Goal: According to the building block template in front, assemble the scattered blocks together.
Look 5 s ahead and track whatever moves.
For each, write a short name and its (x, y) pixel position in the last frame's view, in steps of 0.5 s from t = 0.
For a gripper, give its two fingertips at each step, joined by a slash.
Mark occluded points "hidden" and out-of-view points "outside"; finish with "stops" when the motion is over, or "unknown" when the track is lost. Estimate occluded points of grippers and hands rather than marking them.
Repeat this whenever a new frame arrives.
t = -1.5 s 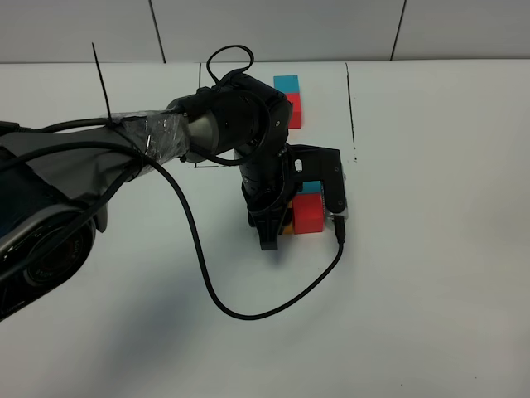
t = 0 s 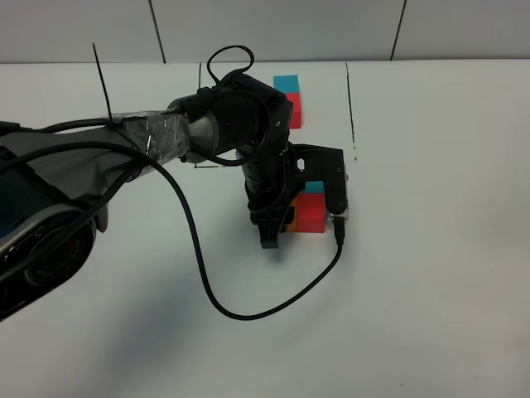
black gripper: (278, 232)/(279, 202) (275, 235)/(276, 201) (236, 221)/(241, 185) (180, 187)/(188, 160) (142, 163)/(152, 143) outside outside outside outside outside outside

